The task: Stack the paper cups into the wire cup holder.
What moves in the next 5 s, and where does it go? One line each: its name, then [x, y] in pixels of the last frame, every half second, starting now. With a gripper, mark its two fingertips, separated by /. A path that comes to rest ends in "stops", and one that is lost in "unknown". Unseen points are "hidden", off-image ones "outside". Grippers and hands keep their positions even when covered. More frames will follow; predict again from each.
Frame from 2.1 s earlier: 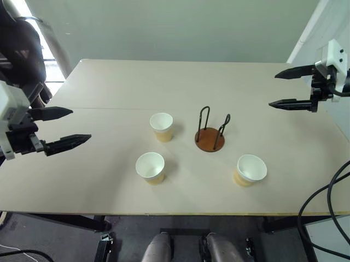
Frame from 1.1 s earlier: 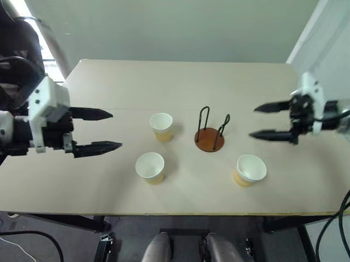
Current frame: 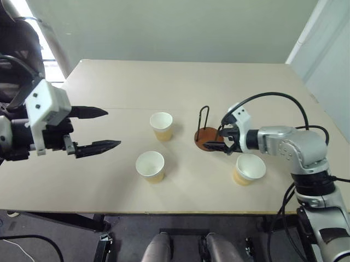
wire cup holder with wooden base: [211, 132] [210, 134] [197, 152] [191, 168] [192, 171] stops
yellow and white paper cup: [249, 170] [249, 170] [249, 170] [249, 170] [249, 170] [249, 170] [249, 170] [250, 172] [249, 170] [249, 170] [242, 165]
left gripper: [108, 113]/[121, 142] [103, 116]/[118, 145] [105, 115]/[118, 144] [109, 114]/[122, 143] [110, 115]/[122, 144] [111, 114]/[123, 143] [118, 110]/[129, 141] [145, 118]/[147, 152] [155, 128]/[155, 163] [142, 131]/[144, 167] [128, 139]/[129, 176]
right gripper: [217, 133]/[203, 144] [208, 137]/[204, 140] [199, 156]/[198, 158] [197, 174]/[197, 177] [196, 175]/[199, 183] [198, 173]/[203, 188] [217, 156]/[226, 186] [250, 148]/[258, 180] [245, 166]/[252, 194] [243, 172]/[246, 187] [242, 169]/[240, 176]

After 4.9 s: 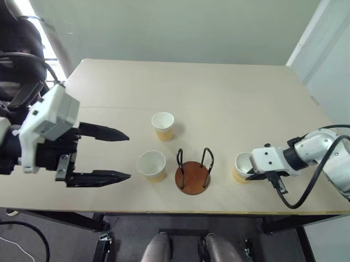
wire cup holder with wooden base: [193, 173] [183, 175] [176, 176] [167, 175] stops
yellow and white paper cup: [248, 168] [219, 151] [193, 140] [186, 141] [178, 130] [175, 139] [172, 149] [170, 163] [170, 169] stops
yellow and white paper cup: [153, 167] [142, 169] [133, 171] [133, 171] [132, 173] stops
yellow and white paper cup: [163, 127] [153, 128] [145, 129] stops
left gripper: [130, 139]/[131, 176] [120, 139]/[121, 175] [112, 139]/[113, 175] [110, 138]/[113, 175] [110, 138]/[113, 174] [110, 140]/[113, 176] [109, 142]/[113, 179] [110, 148]/[113, 184] [111, 164]/[111, 196] [119, 172]/[117, 198] [128, 180]/[124, 201]
right gripper: [247, 173]/[246, 179] [223, 155]/[220, 164] [201, 143]/[196, 153] [192, 148]/[190, 157] [189, 134]/[184, 146] [184, 144]/[181, 154] [179, 154]/[178, 162] [182, 133]/[190, 156] [210, 101]/[218, 136] [230, 101]/[238, 140] [249, 102]/[258, 144]

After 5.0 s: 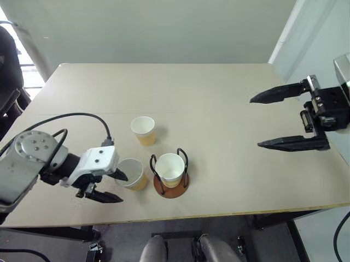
wire cup holder with wooden base: [170, 174] [170, 174] [171, 174] [174, 174] [178, 174] [181, 173] [182, 173] stops
yellow and white paper cup: [171, 170] [171, 170] [171, 170] [173, 170] [177, 169] [181, 169] [182, 169] stops
yellow and white paper cup: [131, 175] [128, 174] [134, 153] [149, 127] [163, 138] [177, 150] [179, 154] [182, 163] [183, 165] stops
yellow and white paper cup: [144, 130] [144, 130] [144, 130] hidden hidden hidden hidden [151, 131] [152, 131] [152, 130] [151, 127]
left gripper: [128, 180]/[124, 201] [125, 180]/[126, 184] [129, 154]/[131, 159] [141, 129]/[143, 135] [155, 141]/[155, 146] [169, 153]/[168, 158] [171, 157]/[171, 162] [182, 145]/[167, 166] [175, 125]/[162, 152] [150, 118]/[148, 142] [153, 126]/[153, 140]
right gripper: [249, 102]/[258, 144] [250, 100]/[255, 142] [251, 99]/[256, 140] [254, 97]/[257, 139] [255, 100]/[257, 141] [256, 102]/[257, 143] [254, 103]/[254, 144] [254, 102]/[254, 143] [252, 101]/[253, 141] [249, 101]/[250, 140] [250, 104]/[252, 143]

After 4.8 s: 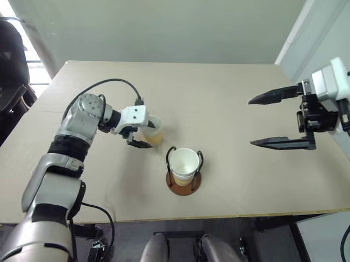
yellow and white paper cup: [152, 130] [151, 121] [185, 116] [191, 133] [187, 146] [187, 153] [186, 160] [183, 161] [181, 162] stops
left gripper: [155, 128]/[153, 147] [151, 124]/[152, 131] [179, 117]/[183, 127] [185, 134]/[188, 144] [184, 147]/[185, 156] [185, 153]/[179, 164] [195, 128]/[183, 153] [127, 94]/[141, 112] [77, 92]/[104, 101] [65, 95]/[95, 101] [61, 96]/[93, 102]
right gripper: [248, 103]/[250, 142] [255, 105]/[256, 144] [266, 103]/[264, 141] [267, 102]/[265, 141] [266, 102]/[263, 140] [266, 102]/[263, 140] [265, 100]/[261, 138] [276, 86]/[260, 109] [277, 74]/[255, 87] [277, 65]/[253, 76] [278, 57]/[253, 67]

